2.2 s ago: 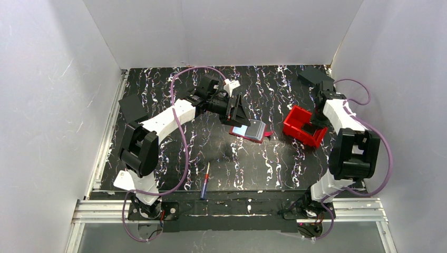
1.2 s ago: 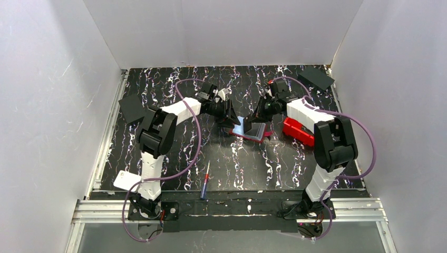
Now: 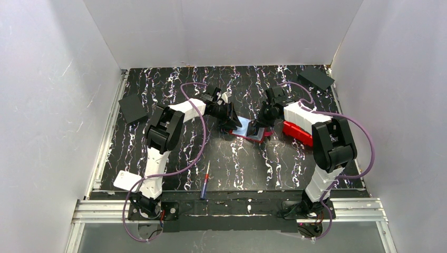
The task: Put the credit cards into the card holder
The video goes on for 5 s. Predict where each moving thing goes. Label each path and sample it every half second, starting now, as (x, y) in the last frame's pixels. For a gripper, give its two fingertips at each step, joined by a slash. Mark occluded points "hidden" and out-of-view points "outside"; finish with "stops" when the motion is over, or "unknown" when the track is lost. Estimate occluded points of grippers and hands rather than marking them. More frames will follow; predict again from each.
red card holder with clear sleeves: (249, 130) (249, 130) (249, 130) (249, 130) (249, 130) (249, 130) (249, 130) (250, 130) (254, 130) (259, 130) (261, 130)
black credit card: (253, 128) (253, 128) (252, 128) (253, 127) (253, 127) (254, 126) (253, 127) (253, 128) (258, 129) (263, 130) (266, 130)
robot's right gripper: (255, 125)/(256, 125) (255, 125)/(255, 125) (254, 124)/(254, 124) (254, 123)/(254, 123) (254, 125)/(254, 125) (255, 125)/(255, 125) (252, 125)/(253, 125) (249, 122)/(251, 124) (255, 124)/(260, 126) (257, 123)/(264, 125) (263, 126)/(271, 128)

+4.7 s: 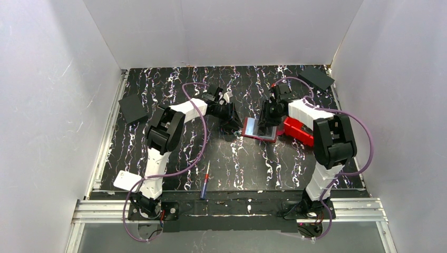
red plastic bin: (305, 126) (305, 126) (305, 126) (305, 126) (305, 126) (305, 126) (305, 126) (305, 126) (300, 131) (296, 136) (296, 138)
black credit card: hidden hidden hidden hidden hidden hidden hidden (309, 129) (305, 134) (301, 140) (300, 141)
robot's left gripper: (240, 129)/(243, 127) (242, 130)/(245, 129) (247, 124)/(249, 123) (247, 126)/(248, 126) (247, 126)/(247, 126) (233, 119)/(235, 118) (231, 124)/(234, 123) (229, 126)/(233, 125) (235, 128)/(240, 126) (236, 130)/(242, 129) (235, 134)/(242, 133)
robot's right gripper: (258, 123)/(265, 125) (264, 126)/(271, 128) (263, 126)/(269, 127) (260, 124)/(264, 125) (257, 123)/(260, 125) (255, 122)/(260, 124) (250, 124)/(256, 127) (264, 108)/(279, 111) (307, 123)/(326, 131) (285, 132)/(299, 142) (291, 126)/(309, 136)

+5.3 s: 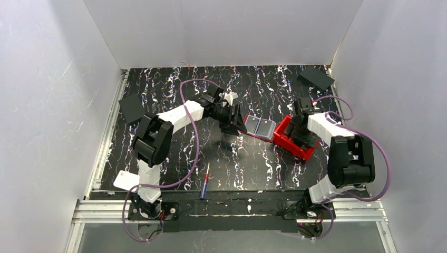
black credit card: (300, 141) (301, 140) (301, 139) (301, 138) (301, 135) (301, 135) (302, 135) (301, 132) (300, 130) stops
robot's left gripper: (240, 134)/(246, 132) (240, 134)/(246, 132) (240, 134)/(246, 133) (240, 135)/(246, 133) (243, 130)/(250, 128) (265, 130)/(276, 136) (280, 128)/(291, 131) (287, 127)/(295, 127) (290, 130)/(296, 130) (292, 130)/(296, 131) (294, 130)/(294, 130)
robot's right gripper: (291, 137)/(308, 146) (290, 135)/(305, 144) (293, 136)/(302, 142) (296, 131)/(306, 137) (298, 127)/(308, 133) (297, 124)/(307, 132) (300, 128)/(308, 137) (300, 126)/(307, 135) (300, 123)/(306, 133) (300, 120)/(306, 130) (299, 118)/(304, 128)

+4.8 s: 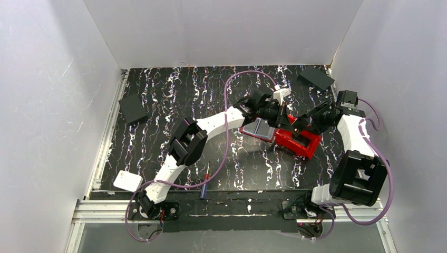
robot's left gripper: (294, 130)/(294, 130) (293, 133)/(293, 133) (290, 135)/(290, 135) (291, 135)/(291, 135) (291, 135)/(291, 135) (287, 133)/(293, 135) (291, 133)/(293, 134) (292, 133)/(292, 133) (293, 131)/(293, 131) (287, 126)/(287, 126) (284, 126)/(284, 126)
robot's right gripper: (299, 117)/(304, 128) (301, 120)/(310, 133) (297, 125)/(308, 140) (294, 125)/(301, 137) (295, 126)/(301, 137) (300, 129)/(306, 140) (297, 126)/(302, 137) (297, 126)/(301, 137) (300, 125)/(310, 140) (301, 125)/(312, 138) (299, 130)/(302, 142)

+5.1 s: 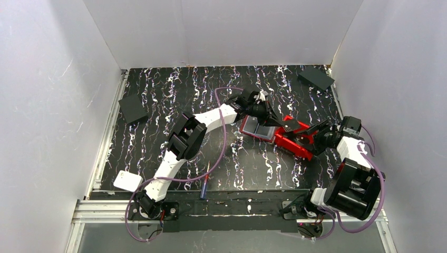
black credit card: (291, 126) (291, 127) (292, 128) (293, 129) (293, 129) (293, 129) (291, 127) (288, 125) (271, 106) (252, 87) (249, 89)
robot's left gripper: (284, 126)/(284, 126) (283, 127)/(283, 127) (285, 127)/(285, 127) (285, 128)/(285, 128) (284, 130)/(284, 130) (284, 130)/(284, 130) (283, 131)/(283, 131) (280, 136)/(280, 136) (269, 112)/(269, 112) (245, 99)/(245, 99) (244, 95)/(244, 95)
robot's right gripper: (298, 132)/(302, 146) (301, 125)/(303, 135) (302, 124)/(303, 130) (302, 125)/(303, 130) (303, 125)/(304, 130) (304, 125)/(304, 127) (305, 125)/(305, 125) (307, 134)/(307, 134) (288, 107)/(299, 115) (258, 93)/(264, 103) (258, 93)/(261, 102)

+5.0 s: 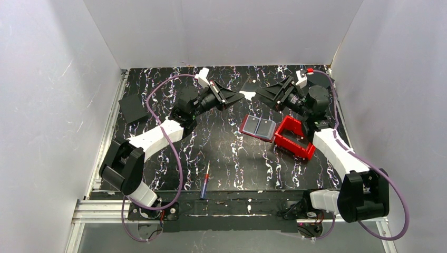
red plastic bin: (297, 138) (297, 138) (297, 138) (297, 138) (300, 139) (304, 141) stops
black credit card: (249, 89) (250, 91) (248, 98) (237, 105) (232, 114) (239, 118) (242, 120) (242, 122) stops
robot's left gripper: (244, 95)/(244, 95) (244, 103)/(246, 100) (241, 108)/(242, 105) (236, 108)/(236, 108) (230, 116)/(230, 116) (240, 119)/(240, 119) (240, 119)/(240, 119) (241, 124)/(241, 124) stops
robot's right gripper: (257, 89)/(259, 97) (254, 92)/(254, 92) (250, 105)/(250, 105) (251, 103)/(256, 108) (260, 125)/(276, 129) (262, 127)/(270, 128) (261, 130)/(263, 130) (261, 130)/(263, 130) (260, 129)/(263, 130) (256, 125)/(258, 125) (254, 126)/(255, 127)

